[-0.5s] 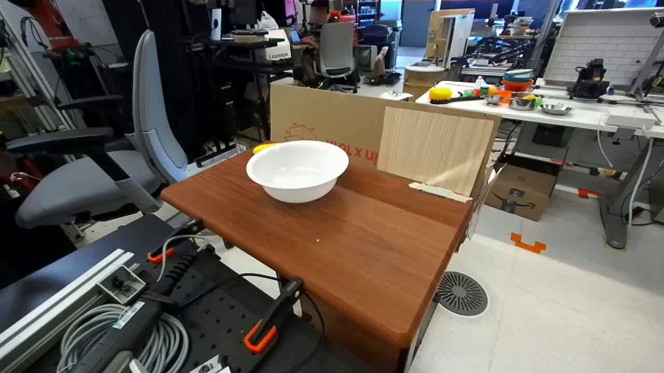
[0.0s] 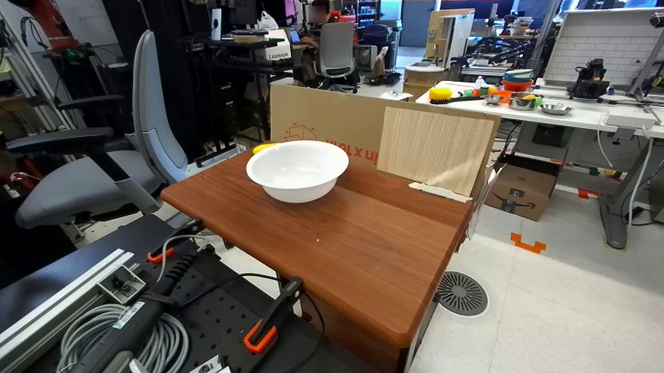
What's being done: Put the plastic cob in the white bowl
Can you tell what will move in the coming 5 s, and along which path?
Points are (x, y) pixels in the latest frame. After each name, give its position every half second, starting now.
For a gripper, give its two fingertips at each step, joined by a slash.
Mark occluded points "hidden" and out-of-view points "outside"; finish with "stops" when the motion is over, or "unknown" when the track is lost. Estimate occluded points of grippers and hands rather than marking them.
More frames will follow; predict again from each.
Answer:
gripper: (201, 31)/(162, 29) (215, 24)/(180, 17) (275, 44)/(253, 23) (284, 56)/(266, 33) (254, 89)/(255, 63) (249, 91)/(259, 67) (282, 109)/(292, 89) (283, 126)/(295, 109) (275, 129)/(289, 115) (268, 142)/(283, 129) (261, 156)/(275, 143)

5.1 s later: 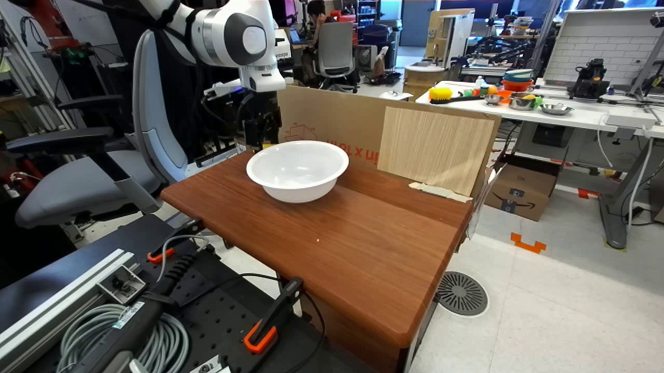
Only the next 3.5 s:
yellow plastic corn cob: (269, 150) (274, 130) (278, 109) (285, 97) (298, 119) (294, 145) (293, 173) (294, 181)
gripper: (261, 157)/(275, 145) (267, 157)/(273, 150) (268, 129)/(271, 125) (288, 97)/(292, 92) (307, 121)/(312, 116) (292, 149)/(296, 143) (291, 171)/(297, 165) (283, 160)/(298, 145)

